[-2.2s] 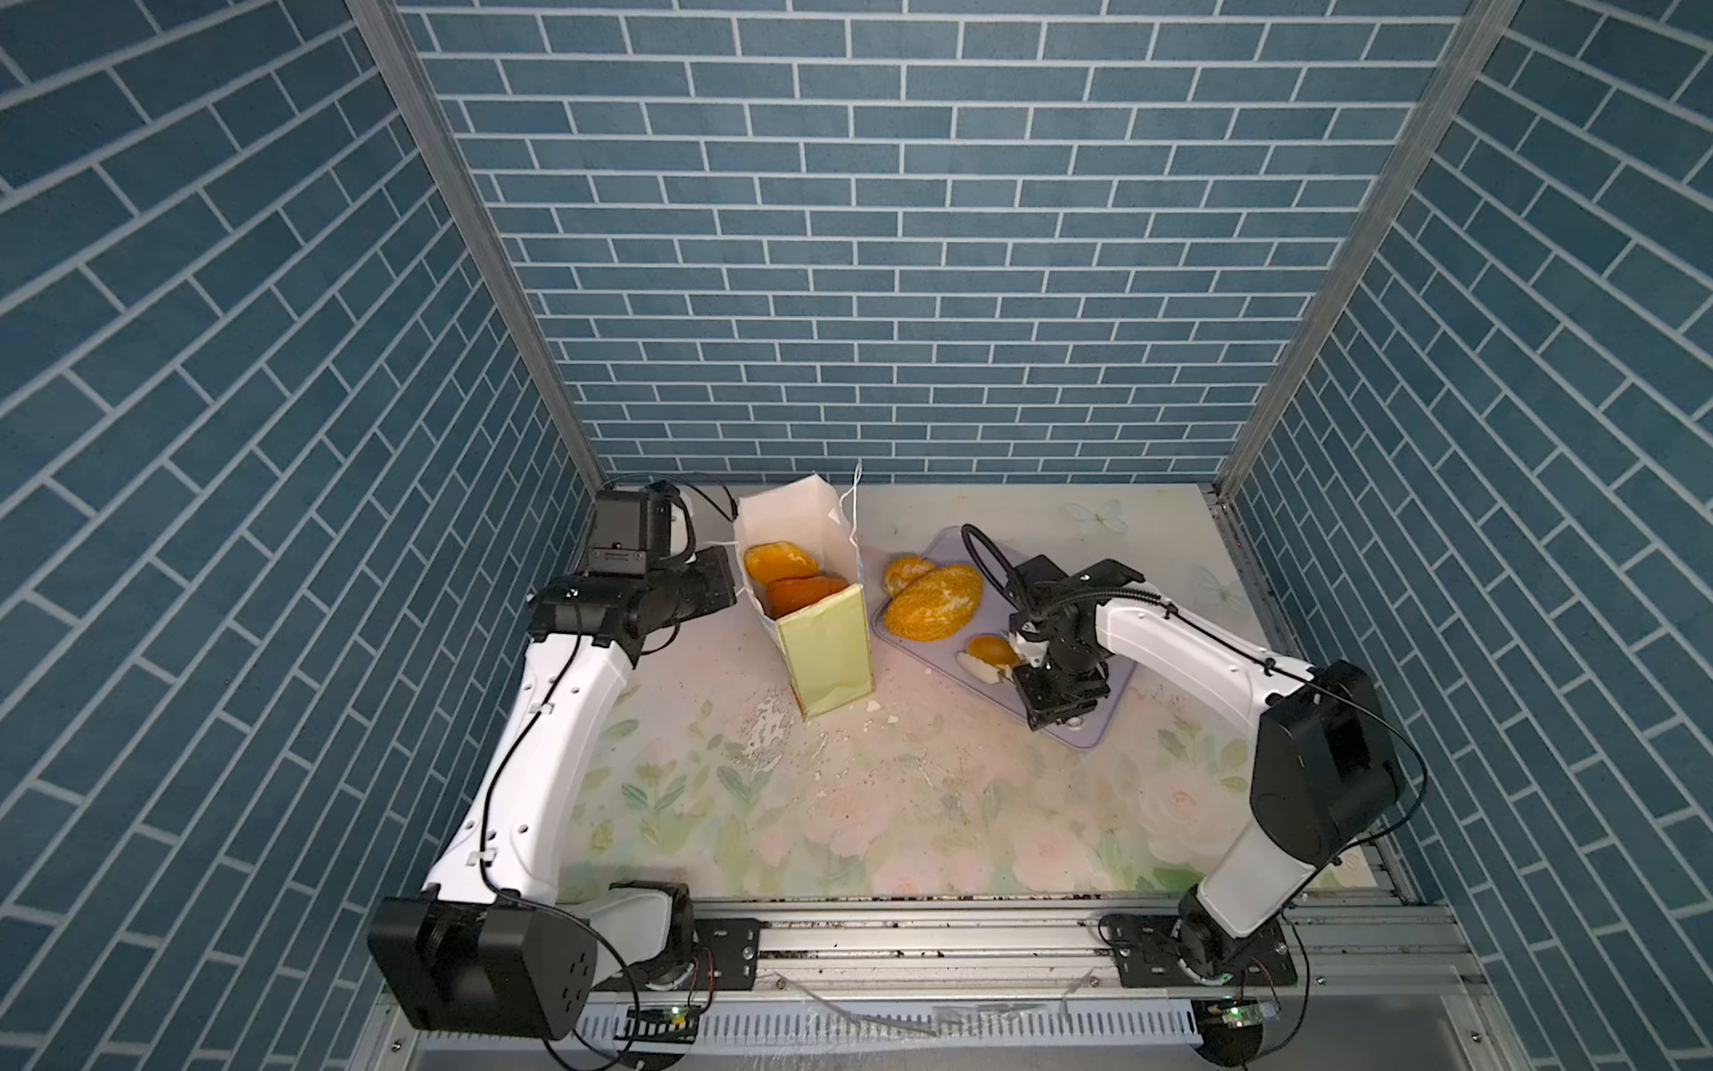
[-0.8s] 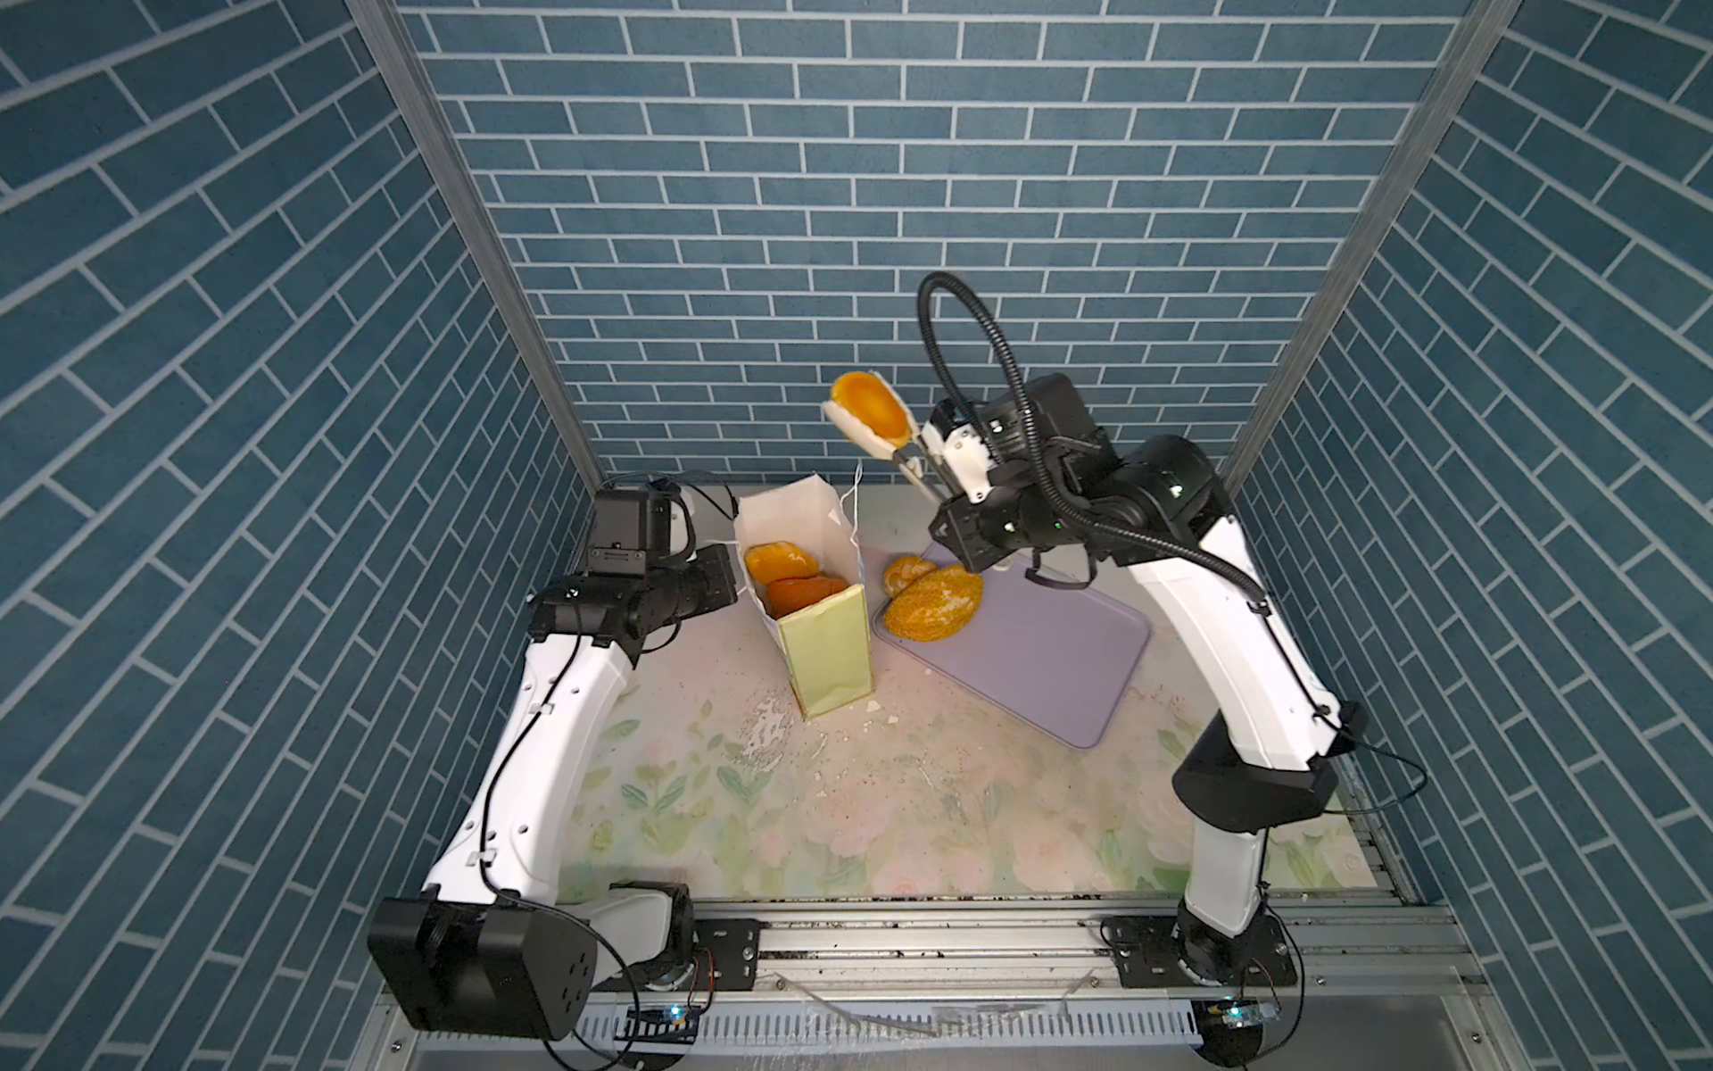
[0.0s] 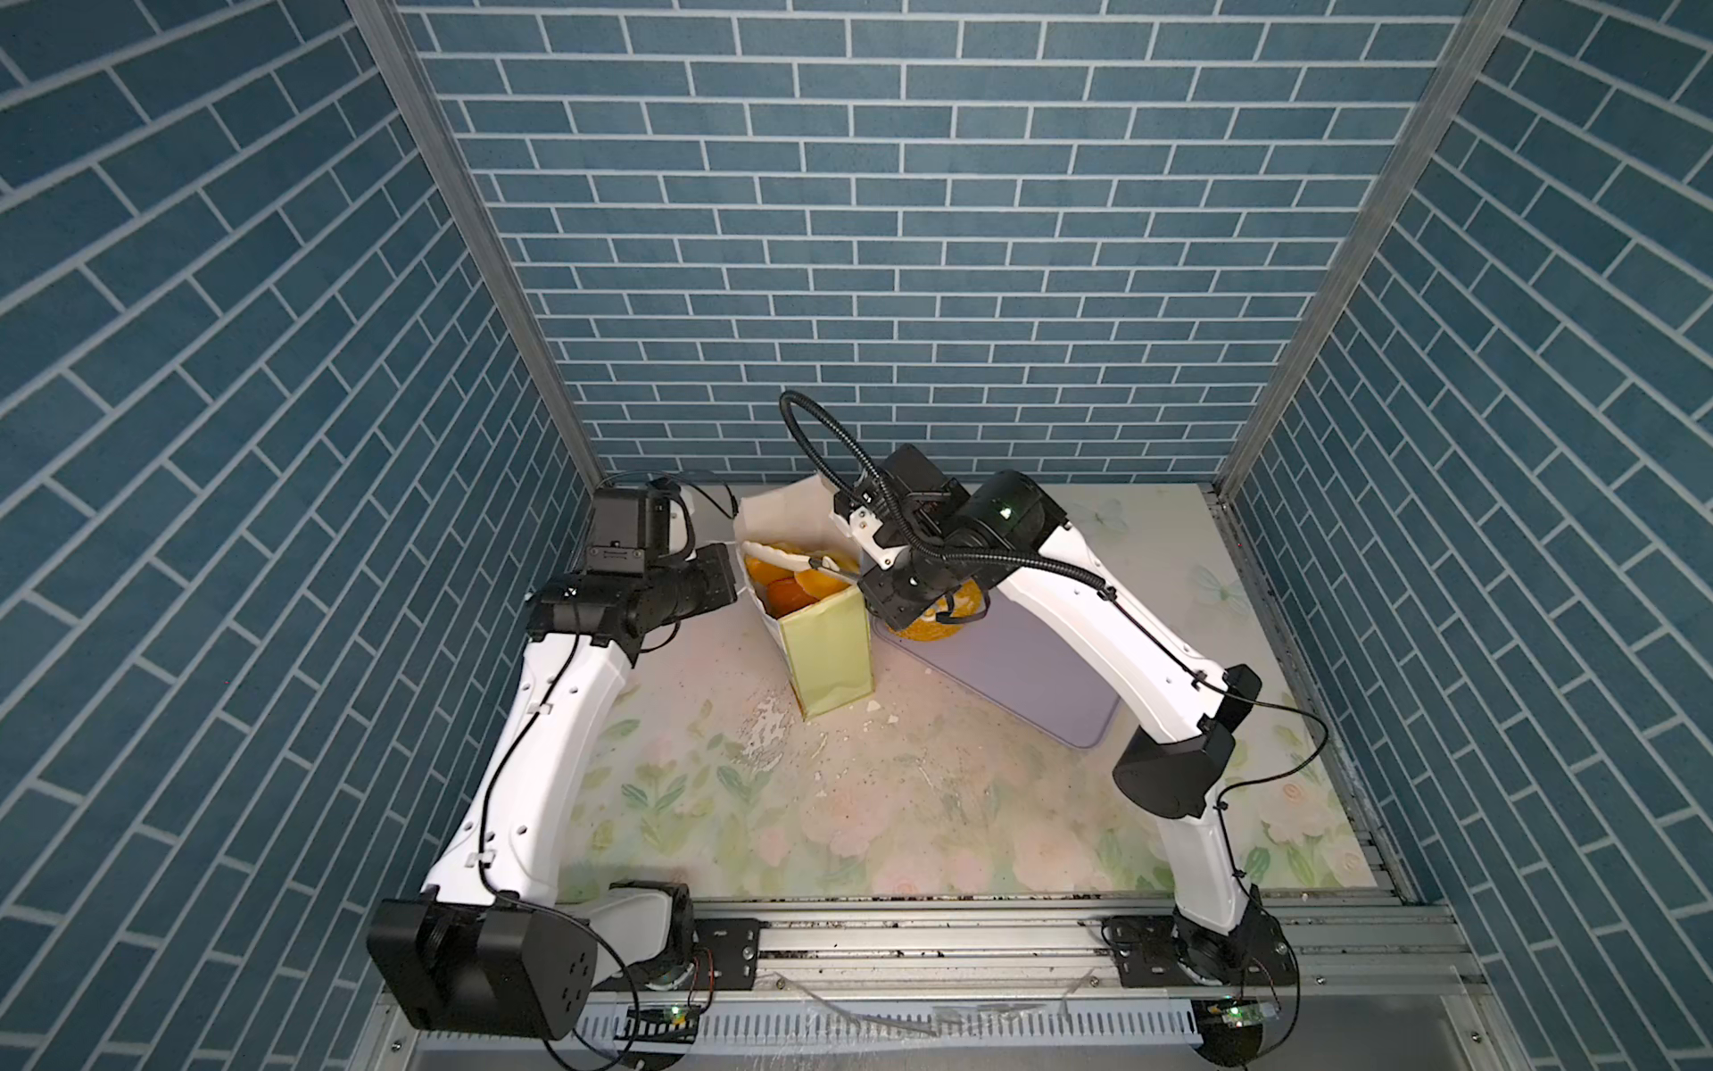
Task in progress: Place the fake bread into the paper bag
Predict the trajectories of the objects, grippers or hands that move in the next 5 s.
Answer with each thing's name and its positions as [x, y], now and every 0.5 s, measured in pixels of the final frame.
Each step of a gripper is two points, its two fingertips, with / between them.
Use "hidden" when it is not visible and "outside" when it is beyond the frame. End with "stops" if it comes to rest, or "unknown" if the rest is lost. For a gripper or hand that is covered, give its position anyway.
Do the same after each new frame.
large bread loaf: [934, 602] [934, 602] [934, 602] [934, 602] [934, 605] [942, 608] [942, 603] [942, 605] [967, 627] [980, 634] [985, 598]
white-tipped tongs: [856, 568] [859, 517] [978, 572] [991, 618] [980, 640] [977, 627] [987, 619] [990, 621] [1021, 648] [1036, 660] [1047, 633]
robot's right gripper: [869, 609]/[895, 586] [895, 570]/[924, 547] [1048, 603]/[1082, 586] [1036, 662]/[1058, 634] [1020, 656]/[1031, 623] [1021, 643]/[1030, 614] [1032, 631]/[1042, 602] [1037, 637]/[1044, 612] [1073, 660]/[1082, 636] [1075, 676]/[1086, 653] [1083, 671]/[1097, 649]

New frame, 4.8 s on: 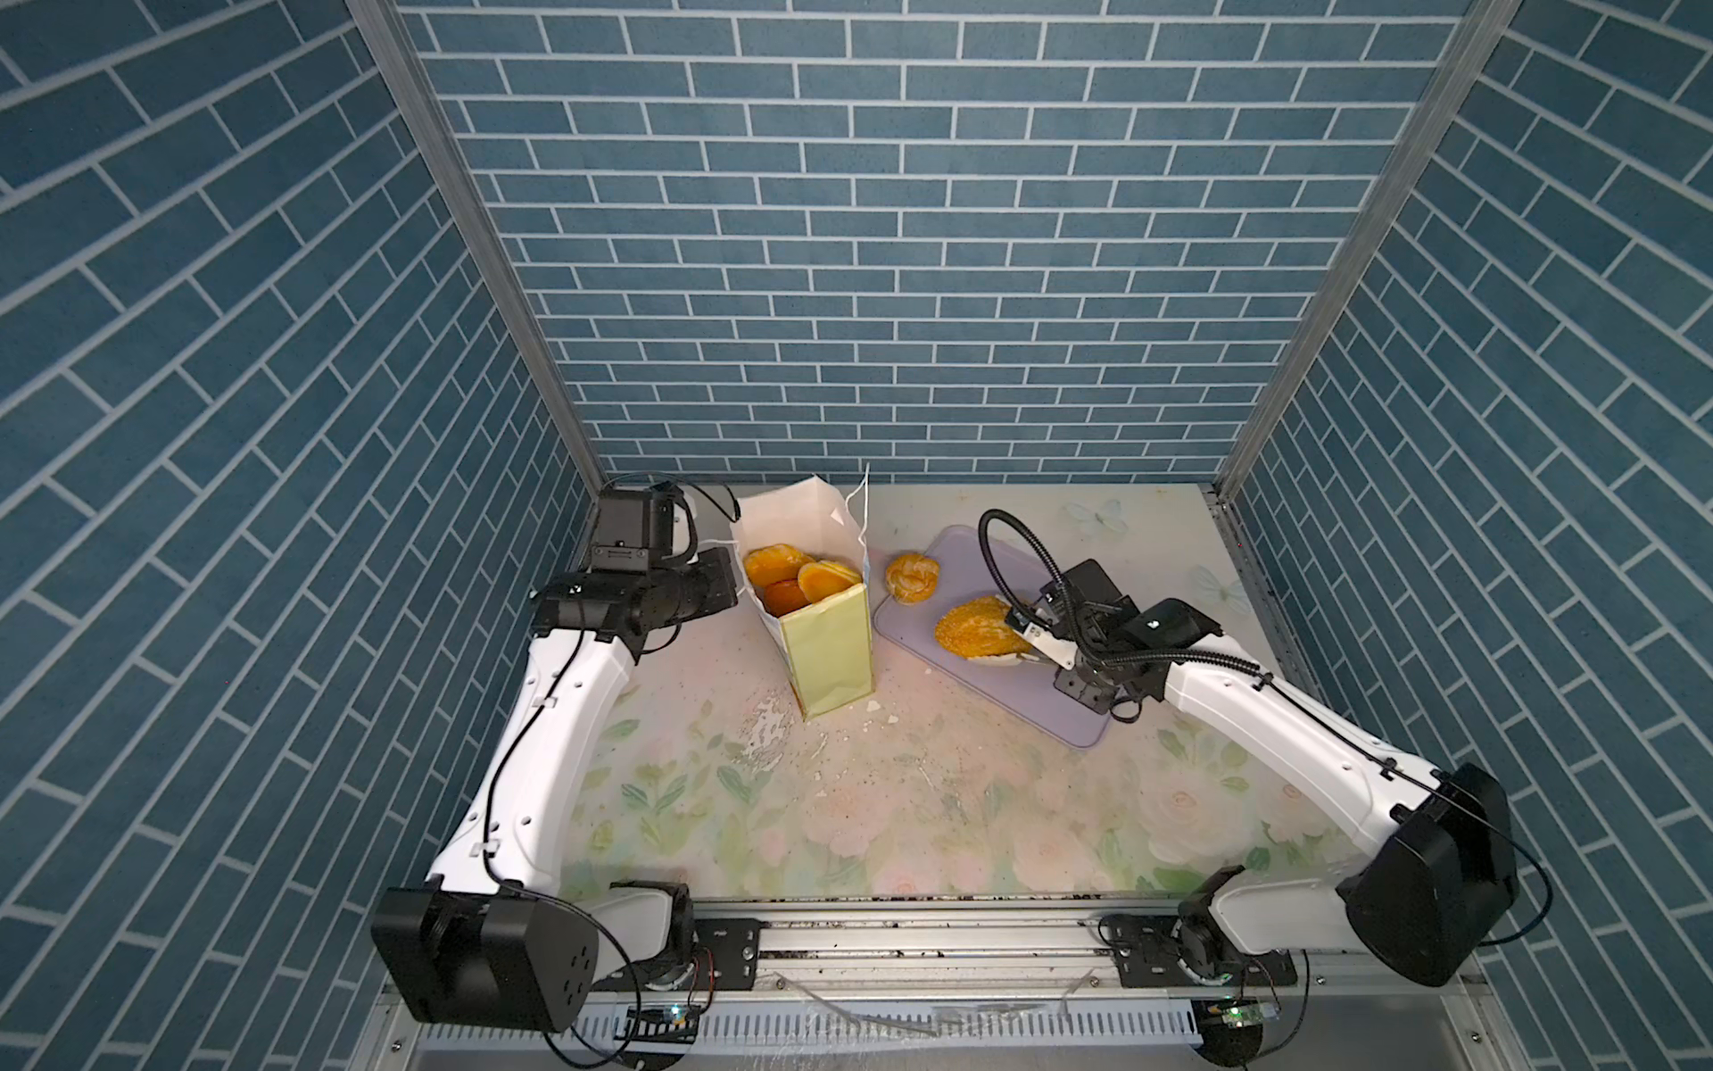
large bread loaf: [982, 627] [990, 541] [881, 444] [781, 485] [790, 508] [797, 528] [796, 534] stops
white-tipped tongs: [1041, 656] [1057, 586] [966, 503] [870, 533] [865, 552] [861, 568] [857, 567] [903, 549] [977, 530] [1027, 519] [988, 538]
robot's right gripper: [1078, 676]/[1091, 654] [1088, 620]/[1107, 599] [1002, 545]/[1023, 520] [903, 572]/[923, 548] [896, 601]/[916, 580] [899, 607]/[919, 584] [892, 608]/[916, 582] [897, 588]/[919, 563] [1004, 531]/[1031, 511] [1050, 568]/[1076, 557] [1004, 584]/[1027, 576]

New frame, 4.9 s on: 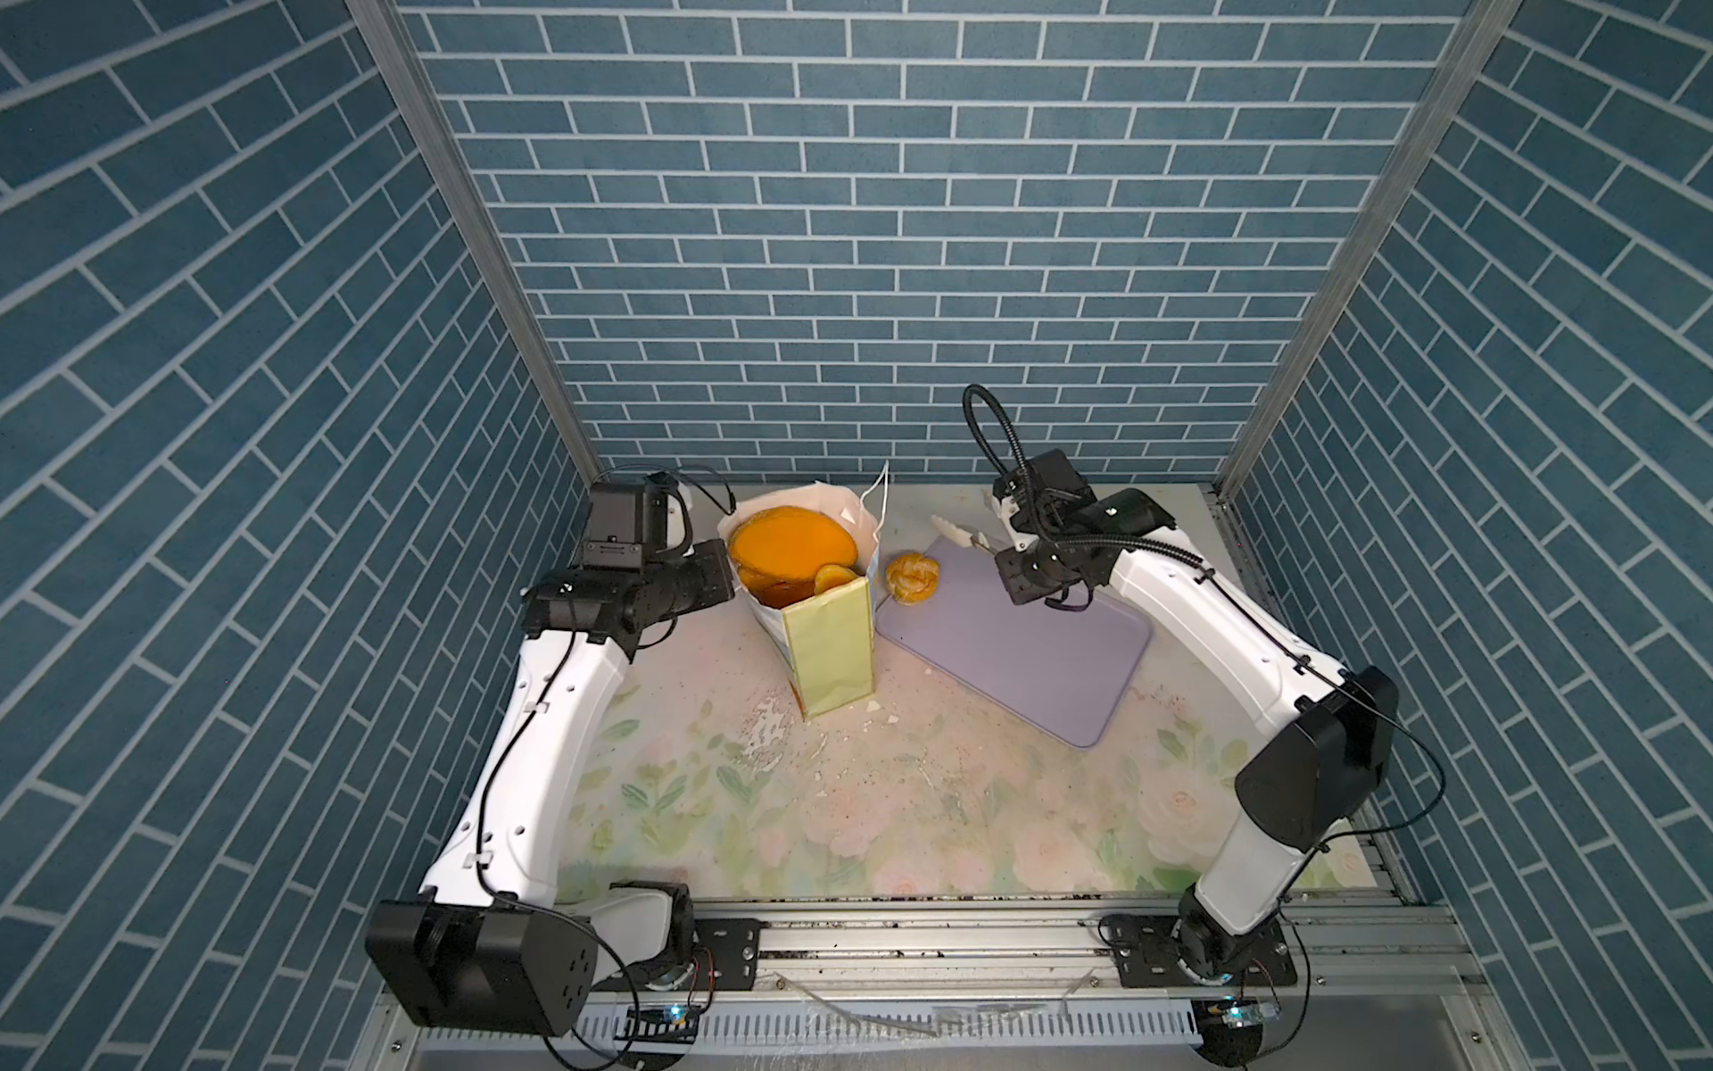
small round bread roll: [910, 576] [910, 576] [911, 574] [912, 573] [920, 524] [930, 463] [883, 467] [798, 514] [787, 597] stops
white-tipped tongs: [993, 538] [969, 538] [959, 560] [949, 582] [959, 548] [974, 501] [933, 505] [856, 544] [854, 573] [964, 601] [1075, 628]
robot's left gripper: [728, 568]/[728, 568] [723, 566]/[724, 566] [724, 567]/[725, 567] [724, 567]/[725, 567] [724, 567]/[724, 567] [726, 563]/[727, 563] [734, 560]/[734, 560] [734, 557]/[734, 557] [734, 556]/[734, 556] [712, 552]/[738, 546] [632, 540]/[687, 528]
robot's right gripper: [1009, 581]/[1033, 572] [982, 580]/[1004, 572] [964, 591]/[988, 583] [959, 619]/[980, 611] [978, 630]/[996, 622] [1024, 561]/[1045, 551] [955, 514]/[975, 497] [900, 580]/[915, 561] [904, 605]/[926, 575] [957, 530]/[983, 507] [1160, 601]/[1193, 601]

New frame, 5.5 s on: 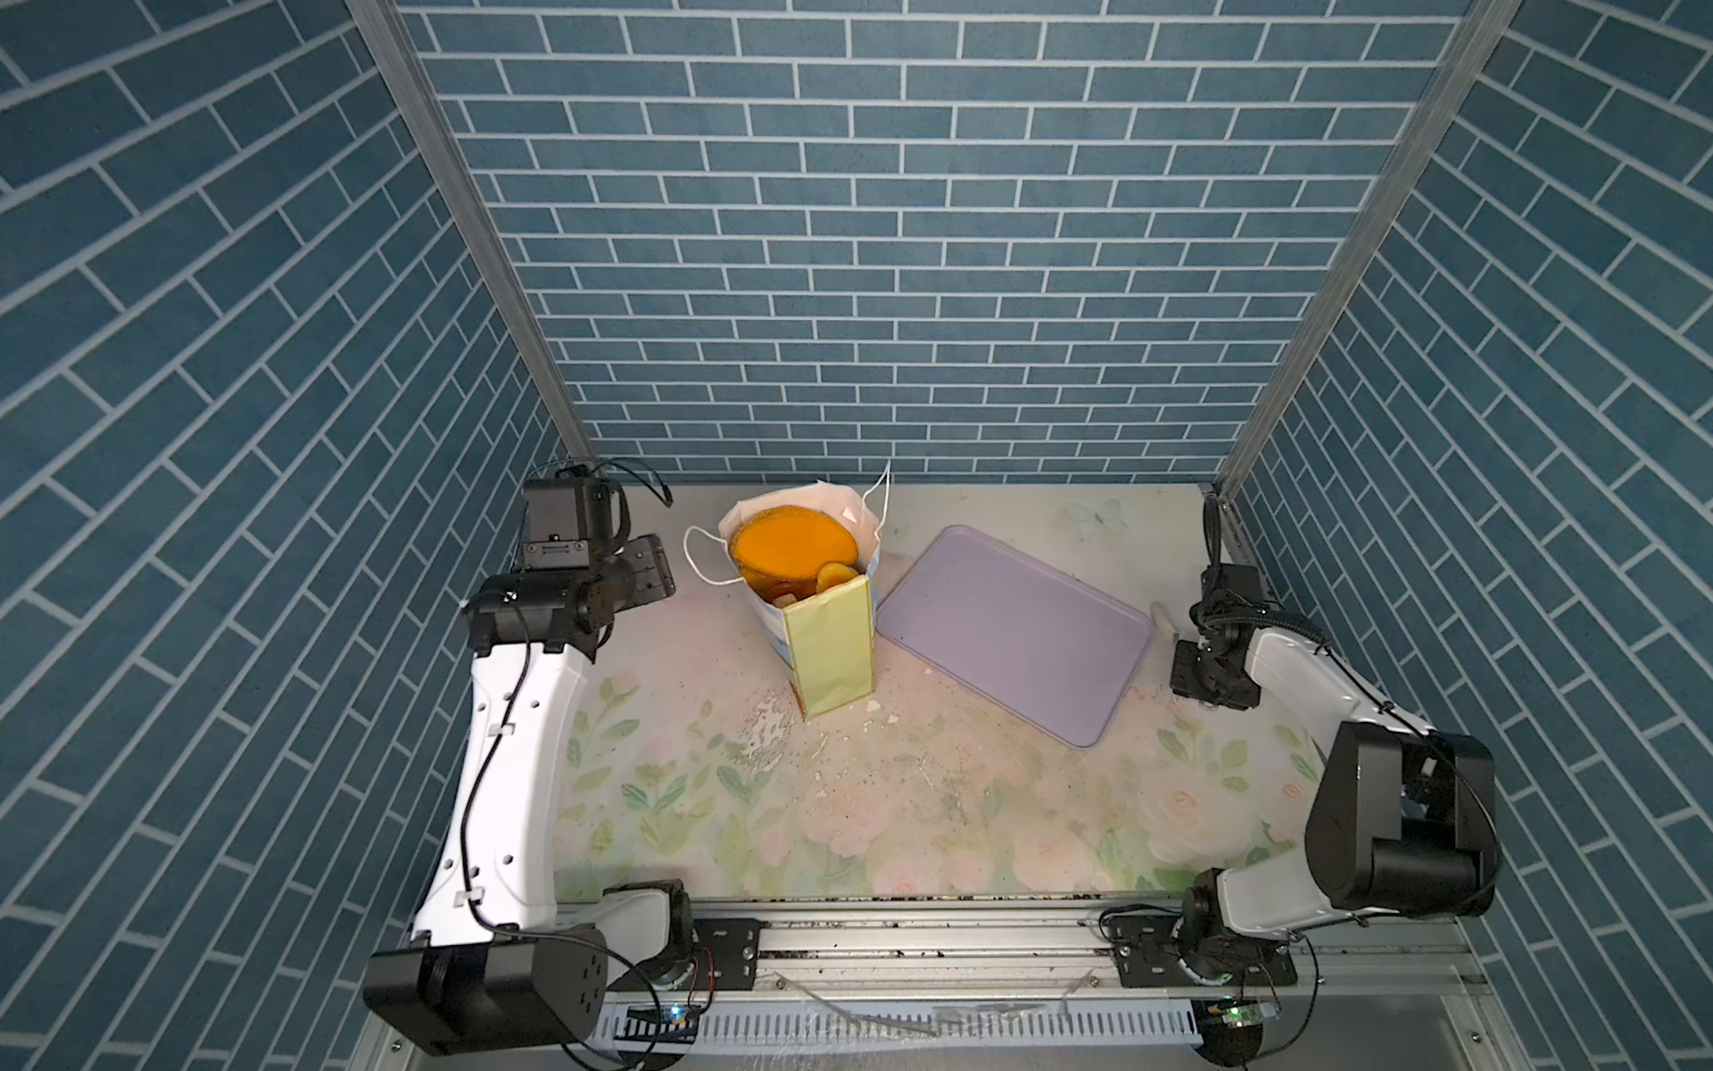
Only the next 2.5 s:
robot's left gripper: [606, 574]/[661, 558] [609, 582]/[663, 565] [593, 619]/[651, 597] [601, 671]/[661, 643] [646, 656]/[713, 646] [654, 638]/[720, 630]
robot's right gripper: [1185, 686]/[1218, 694] [1175, 699]/[1219, 713] [1191, 658]/[1264, 683] [1157, 652]/[1224, 670] [1129, 645]/[1192, 651] [1132, 635]/[1195, 641]

